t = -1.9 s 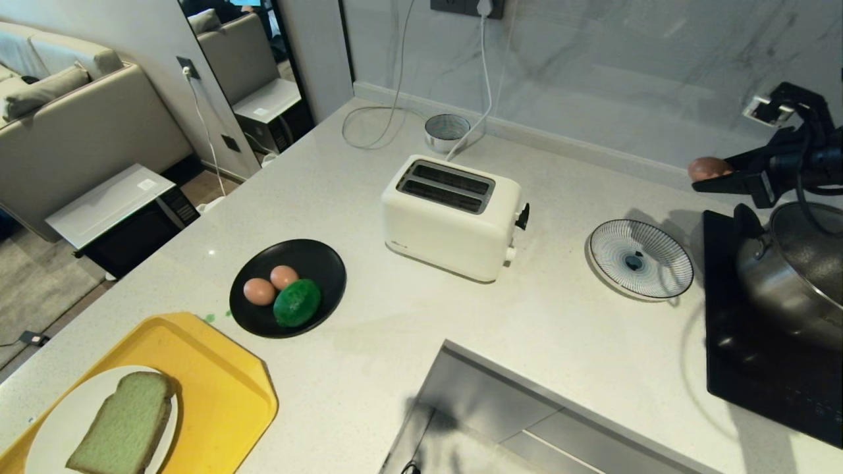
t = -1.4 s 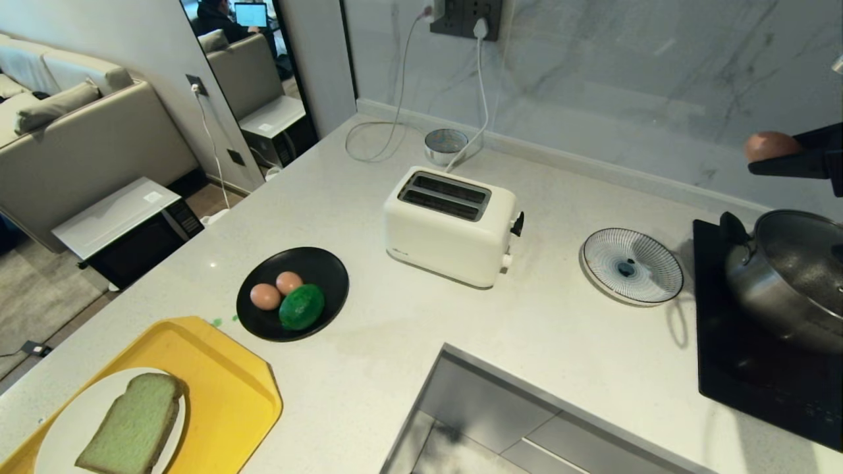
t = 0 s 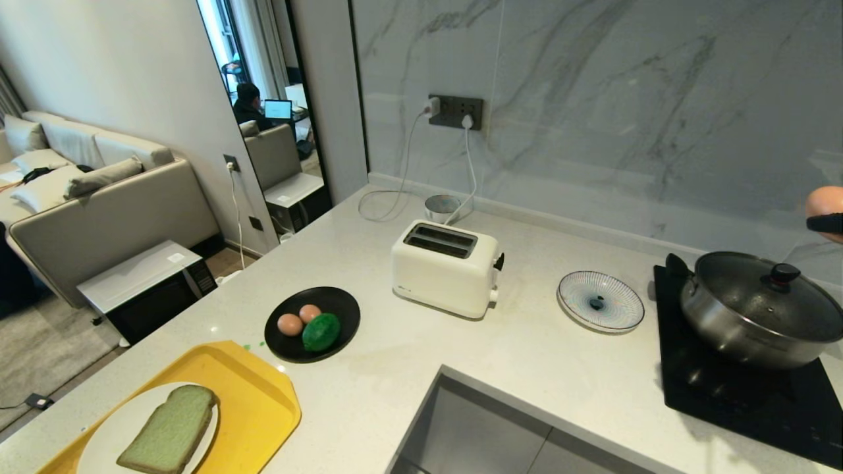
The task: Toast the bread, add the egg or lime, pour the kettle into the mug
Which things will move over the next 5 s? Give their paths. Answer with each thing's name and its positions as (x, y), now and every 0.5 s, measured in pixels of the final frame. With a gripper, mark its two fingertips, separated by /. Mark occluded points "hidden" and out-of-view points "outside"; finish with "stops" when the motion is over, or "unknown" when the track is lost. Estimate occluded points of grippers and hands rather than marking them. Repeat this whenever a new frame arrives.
brown egg: (830, 207) hidden hidden hidden hidden hidden hidden (831, 276) (729, 264) (646, 269) (590, 287)
black kettle: hidden hidden hidden (22, 450) (146, 369) (215, 342) (285, 315) (349, 290) stops
robot's right gripper: (799, 217)/(822, 211) (837, 241)/outside outside outside outside outside outside (813, 289)/(841, 282) (706, 272)/(730, 262) (613, 270)/(636, 258) (569, 291)/(588, 277)

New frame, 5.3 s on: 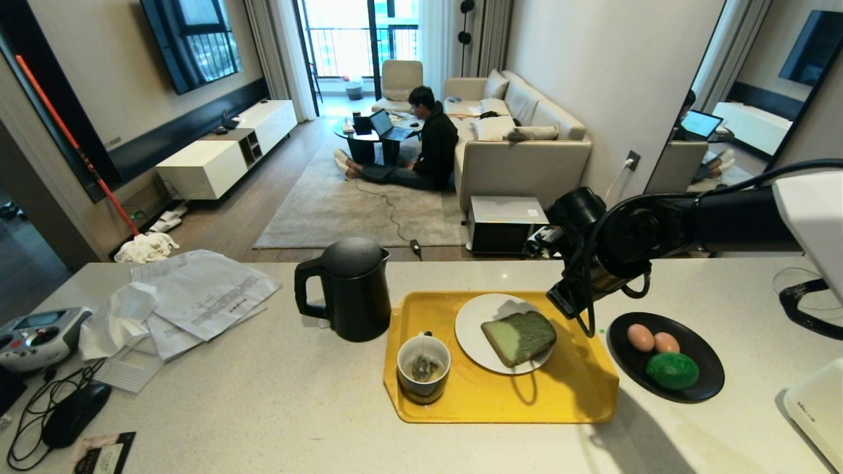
brown egg: (565, 299) (542, 314) (537, 324) (533, 331) (531, 333) stops
robot's right gripper: (553, 301)/(570, 287) (535, 311)/(551, 296) (529, 321)/(544, 308) (527, 328)/(541, 314) (522, 335)/(537, 321) (520, 337)/(534, 323) (516, 341)/(537, 319) (513, 342)/(542, 312) (519, 329)/(554, 294) (571, 280)/(597, 260) (729, 232)/(730, 231)

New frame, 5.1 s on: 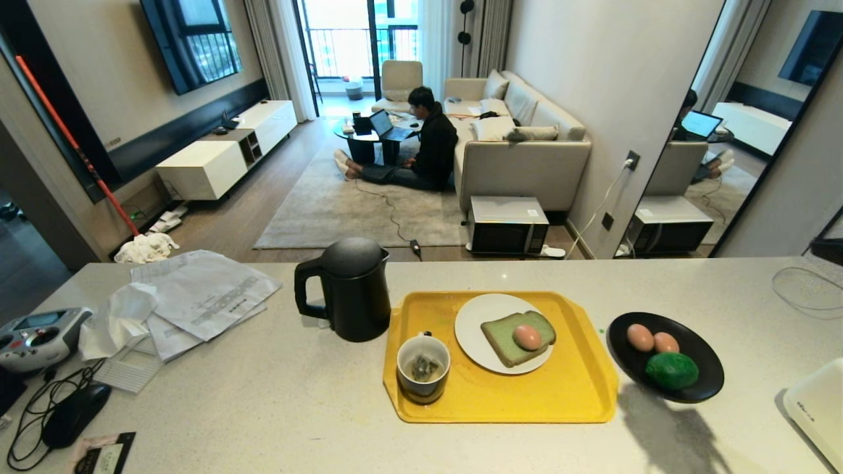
robot's right gripper: (797, 237)/(799, 237) (812, 223)/(813, 223) outside outside outside outside outside stops

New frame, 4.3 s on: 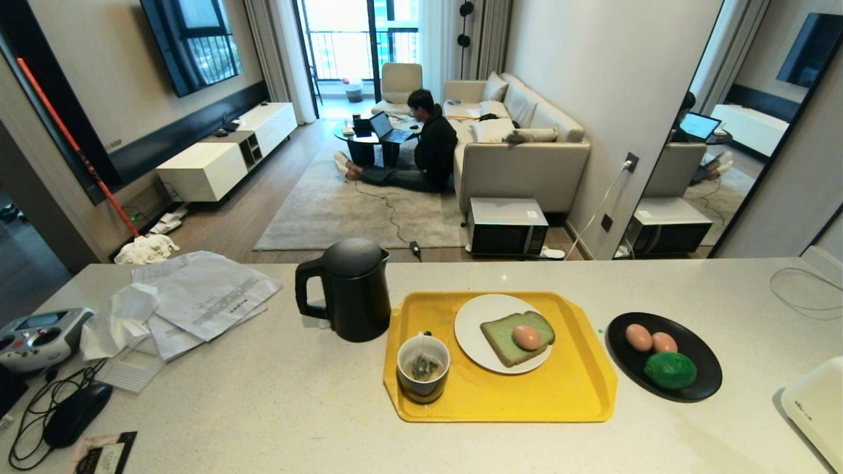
brown egg: (526, 337) (526, 337) (526, 336) (527, 334) (529, 330) (531, 324) (536, 313) (547, 294) (555, 279) stops
black kettle: (349, 290) (349, 290) (349, 289) (348, 286) (347, 281) (346, 274) (341, 260) (332, 235) (325, 216) stops

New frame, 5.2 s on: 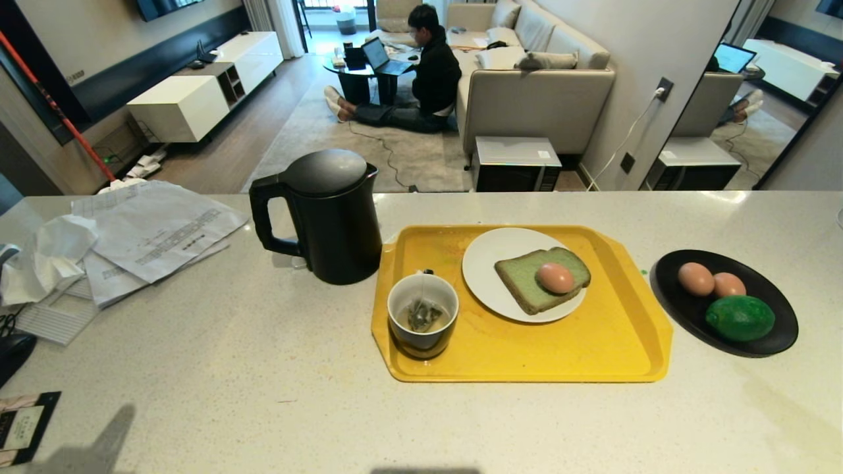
robot's left gripper: outside (69, 251)/(103, 248) (125, 287)/(183, 283) (177, 262)/(235, 264) (239, 243)/(299, 250) (218, 242)/(286, 245) (218, 239)/(285, 241) (232, 212)/(297, 214) (243, 207)/(305, 208) (240, 202)/(303, 203) (222, 203)/(287, 205)

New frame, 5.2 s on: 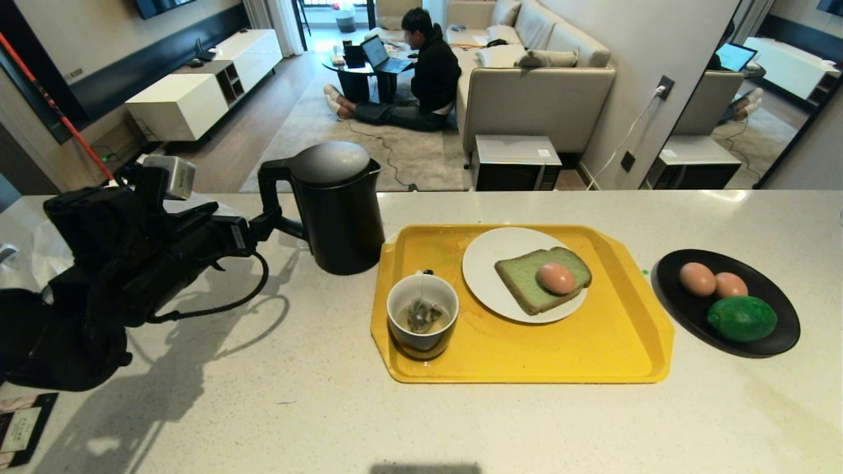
black kettle: (329, 207) (329, 207) (329, 207) (329, 207) (329, 207) (329, 207) (323, 203) (318, 200) (307, 174) (314, 148) (324, 122)
robot's left gripper: (218, 202)/(282, 204) (220, 192)/(280, 194) (229, 195)/(287, 197) (237, 188)/(293, 190) (243, 183)/(298, 185) (251, 181)/(301, 183) (272, 180)/(288, 180) (271, 169)/(284, 169) (256, 139)/(270, 139) (242, 94)/(256, 94) (267, 68)/(283, 71)

